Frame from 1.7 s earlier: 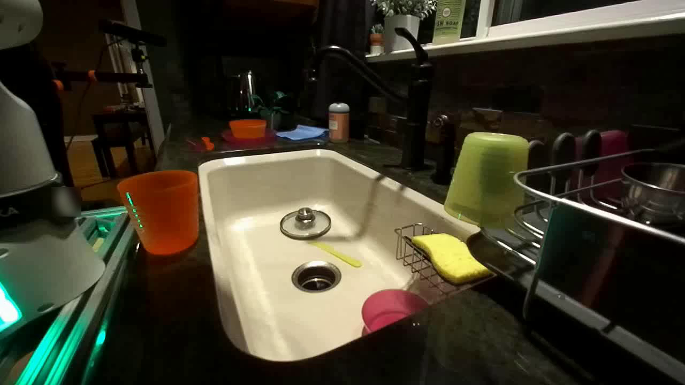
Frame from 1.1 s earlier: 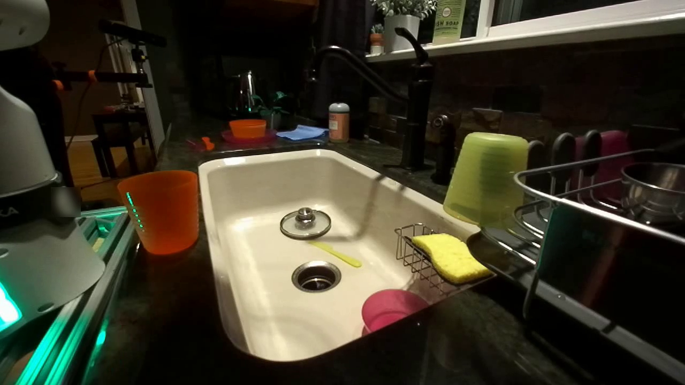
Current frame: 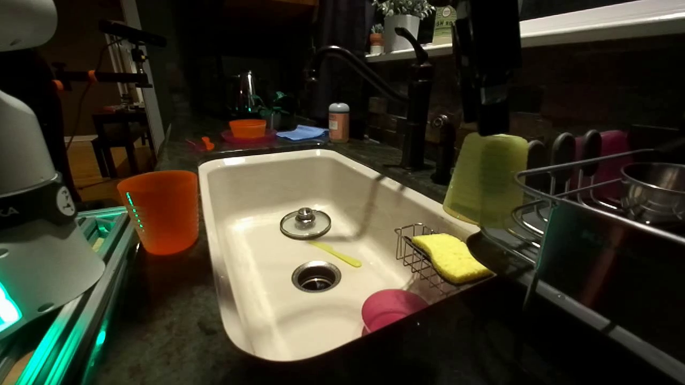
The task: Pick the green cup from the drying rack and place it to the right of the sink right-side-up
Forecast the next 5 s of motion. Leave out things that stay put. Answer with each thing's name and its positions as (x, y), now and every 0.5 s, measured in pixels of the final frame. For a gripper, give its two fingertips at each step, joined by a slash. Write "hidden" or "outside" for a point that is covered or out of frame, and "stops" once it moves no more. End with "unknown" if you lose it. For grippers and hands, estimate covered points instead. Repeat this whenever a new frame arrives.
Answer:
green plastic cup: (487, 181) (485, 181) (484, 180) (483, 180) (484, 180) (487, 181) (489, 174) (490, 163) (491, 152) (452, 130) (413, 109)
black robot gripper: (493, 134)/(473, 122) (500, 144)/(480, 128) (505, 153)/(486, 134) (507, 156)/(491, 139) (506, 157)/(493, 141) (504, 167)/(493, 150) (503, 165)/(493, 148) (503, 156)/(494, 139) (503, 147)/(496, 129) (456, 124)/(464, 111) (409, 101)/(432, 92)

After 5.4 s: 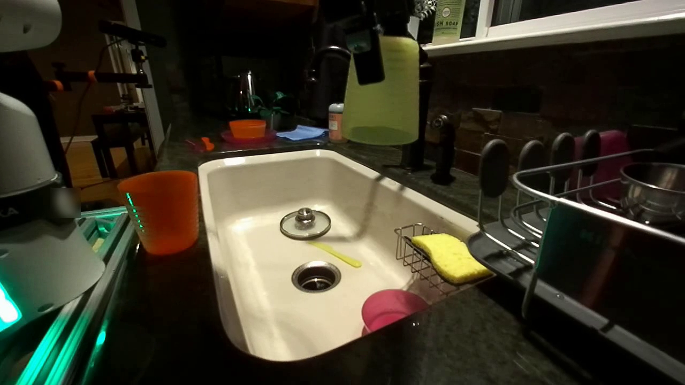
green plastic cup: (382, 92) (398, 149) (390, 253) (414, 300) (438, 347) (443, 354) (445, 355) (446, 352) (446, 350) stops
black robot gripper: (371, 82)/(407, 77) (376, 144)/(422, 131) (364, 255)/(424, 219) (388, 316)/(447, 267) (412, 377)/(470, 314) (430, 374)/(482, 308) (446, 361)/(493, 294) (447, 350)/(491, 282) (445, 357)/(485, 285) (454, 379)/(489, 318) (461, 384)/(494, 358)

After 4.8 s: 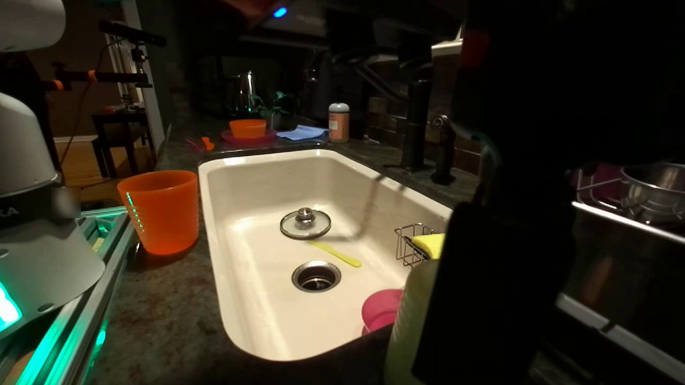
green plastic cup: (447, 346) (447, 346) (447, 346) (447, 346) (446, 347) (455, 328) (446, 298) (421, 283) (439, 292) (455, 322) (453, 351)
black robot gripper: (458, 384)/(492, 345) (458, 384)/(490, 371) (443, 384)/(475, 382) (435, 384)/(468, 384) (444, 384)/(476, 382) (450, 373)/(478, 325) (433, 336)/(471, 280) (398, 304)/(453, 267) (413, 308)/(469, 268) (426, 353)/(489, 294) (422, 381)/(499, 331)

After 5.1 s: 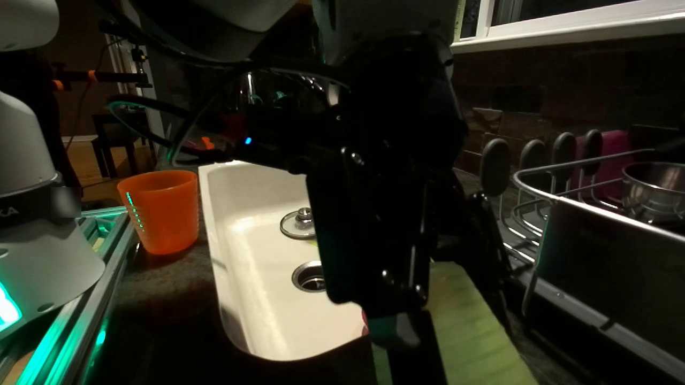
green plastic cup: (451, 358) (404, 361) (357, 358) (324, 360) (312, 361) (332, 360) (364, 355) (395, 351) (400, 350) (391, 351) (369, 354)
black robot gripper: (420, 384)/(501, 341) (430, 384)/(517, 376) (442, 384)/(536, 369) (421, 384)/(510, 352) (412, 384)/(496, 322) (351, 356)/(444, 284) (327, 332)/(411, 249) (334, 315)/(395, 221) (376, 310)/(404, 220) (413, 328)/(433, 236) (413, 349)/(433, 269)

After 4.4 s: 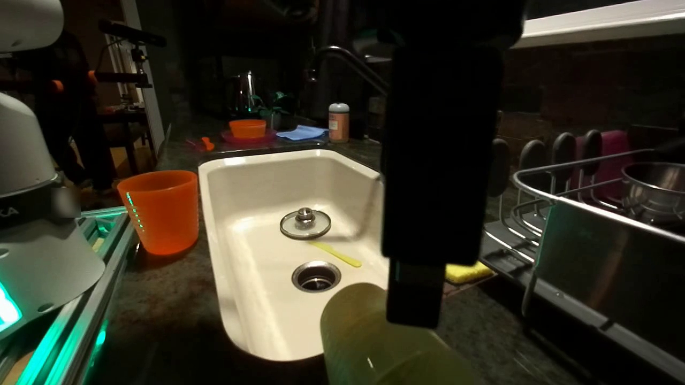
green plastic cup: (396, 351) (373, 354) (351, 357) (330, 359) (337, 359) (344, 358) (333, 358) (320, 358) (321, 354) (363, 338) (424, 271)
black robot gripper: (413, 324)/(433, 230) (413, 345)/(433, 263) (412, 366)/(433, 296) (409, 384)/(431, 327) (369, 384)/(406, 344) (329, 384)/(382, 360) (350, 384)/(388, 364) (375, 384)/(397, 367) (405, 372)/(413, 356) (447, 322)/(447, 307) (502, 237)/(496, 229)

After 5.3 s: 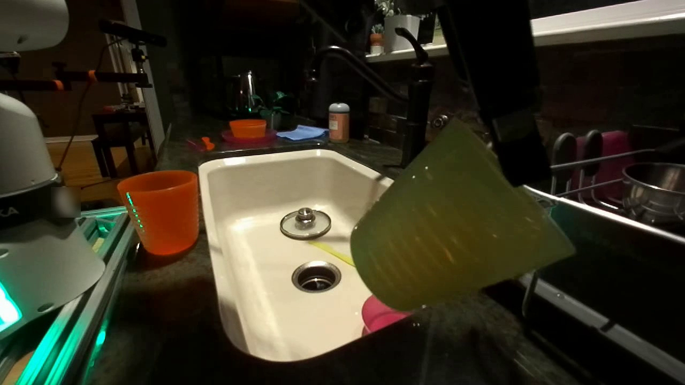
green plastic cup: (455, 221) (448, 247) (453, 277) (467, 313) (480, 339) (486, 346) (473, 336) (466, 333) stops
black robot gripper: (529, 183)/(520, 182) (522, 202)/(523, 196) (526, 225)/(530, 217) (534, 265)/(538, 254) (546, 299)/(550, 287) (558, 319)/(565, 301) (558, 321)/(573, 288) (556, 272)/(582, 219) (513, 194)/(562, 163) (450, 121)/(494, 106) (442, 52)/(454, 46)

